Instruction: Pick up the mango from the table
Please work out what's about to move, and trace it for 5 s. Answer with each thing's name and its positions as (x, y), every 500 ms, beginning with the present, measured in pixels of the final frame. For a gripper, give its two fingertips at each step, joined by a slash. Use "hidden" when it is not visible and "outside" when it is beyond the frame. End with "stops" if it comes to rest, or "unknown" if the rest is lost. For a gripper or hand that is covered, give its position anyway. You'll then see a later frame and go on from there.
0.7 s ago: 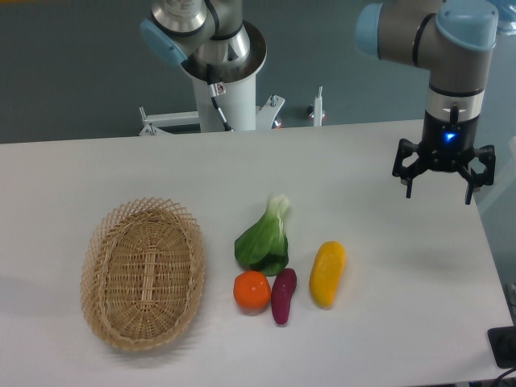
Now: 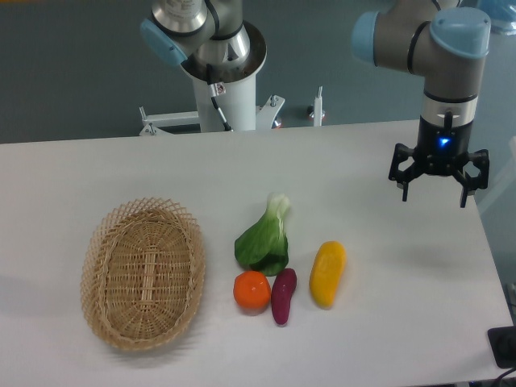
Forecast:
yellow mango: (327, 273) (327, 273) (327, 273) (327, 273) (327, 273) (328, 274) (329, 275) (350, 277) (392, 247) (417, 217) (425, 203)
gripper: (458, 205)/(405, 199) (446, 215)/(396, 208) (394, 250)/(349, 243) (372, 256)/(329, 248) (352, 262)/(310, 252) (351, 268)/(310, 257) (344, 266)/(318, 260) (363, 270)/(339, 265) (414, 242)/(387, 240) (432, 201)/(404, 196) (442, 194)/(414, 189)

